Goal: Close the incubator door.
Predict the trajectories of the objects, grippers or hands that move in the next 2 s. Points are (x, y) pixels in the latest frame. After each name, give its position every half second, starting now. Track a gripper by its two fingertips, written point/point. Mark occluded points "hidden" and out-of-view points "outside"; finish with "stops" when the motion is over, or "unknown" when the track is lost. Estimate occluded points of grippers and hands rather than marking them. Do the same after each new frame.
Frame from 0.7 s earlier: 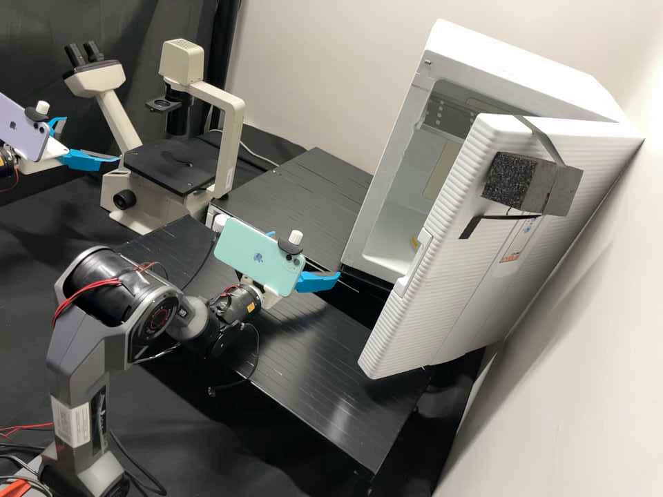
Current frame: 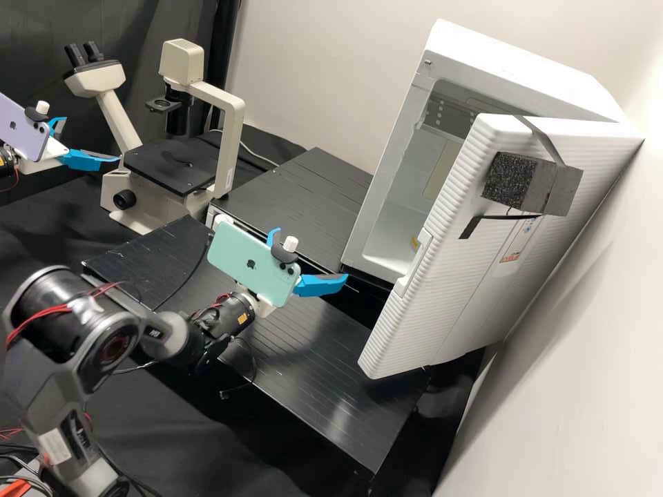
white incubator door: (494, 238) (494, 238) (494, 238) (488, 227) (478, 208)
right gripper: (281, 229)/(347, 275) (300, 216)/(374, 285) (342, 246)/(408, 329) (337, 244)/(401, 320) (299, 211)/(369, 272)

